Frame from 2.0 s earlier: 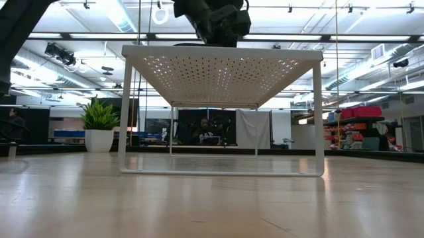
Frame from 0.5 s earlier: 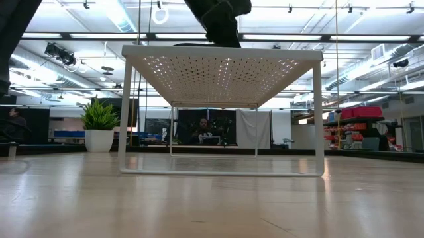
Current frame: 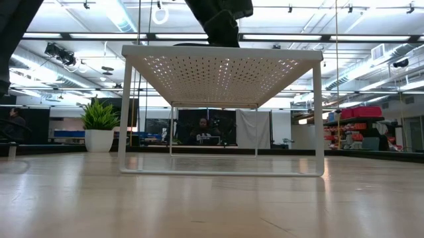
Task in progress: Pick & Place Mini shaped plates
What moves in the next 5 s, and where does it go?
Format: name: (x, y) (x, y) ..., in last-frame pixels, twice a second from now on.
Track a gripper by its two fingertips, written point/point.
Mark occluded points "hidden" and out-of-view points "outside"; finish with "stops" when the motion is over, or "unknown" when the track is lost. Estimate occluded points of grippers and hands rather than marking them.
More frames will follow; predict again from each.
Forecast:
robot's left gripper: (244, 66)/(243, 66) (245, 70)/(244, 70) (248, 73)/(247, 73) (248, 73)/(248, 73) (248, 73)/(248, 73) (246, 80)/(246, 82) stops

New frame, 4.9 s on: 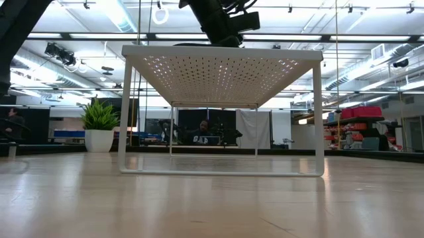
robot's left gripper: (247, 80)/(247, 80) (244, 80)/(244, 82) (241, 65)/(240, 66) (237, 66)/(237, 67) (244, 45)/(244, 45) (239, 36)/(239, 36) (209, 23)/(209, 23) (180, 11)/(180, 11) (148, 39)/(148, 39) (114, 51)/(114, 51) (105, 56)/(105, 56)

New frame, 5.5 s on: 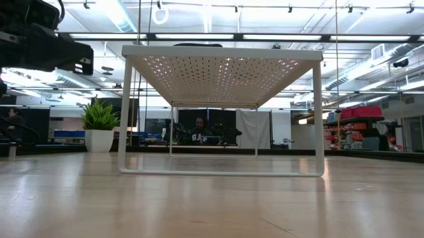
robot's left gripper: (88, 52)/(88, 52) (90, 46)/(90, 46) (92, 45)/(90, 44) stops
robot's right gripper: outside outside outside outside outside outside outside outside (335, 22)/(333, 24) (333, 43)/(332, 45) (331, 51)/(329, 52)

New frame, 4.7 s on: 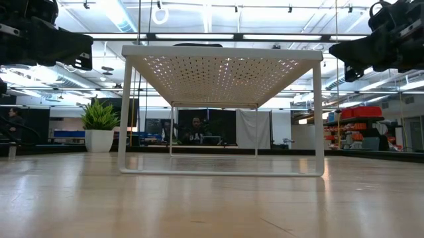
robot's right gripper: (331, 49)/(330, 50) (331, 53)/(330, 55) (333, 71)/(332, 72) (335, 78)/(333, 79) (336, 71)/(334, 72) (338, 56)/(336, 58) stops

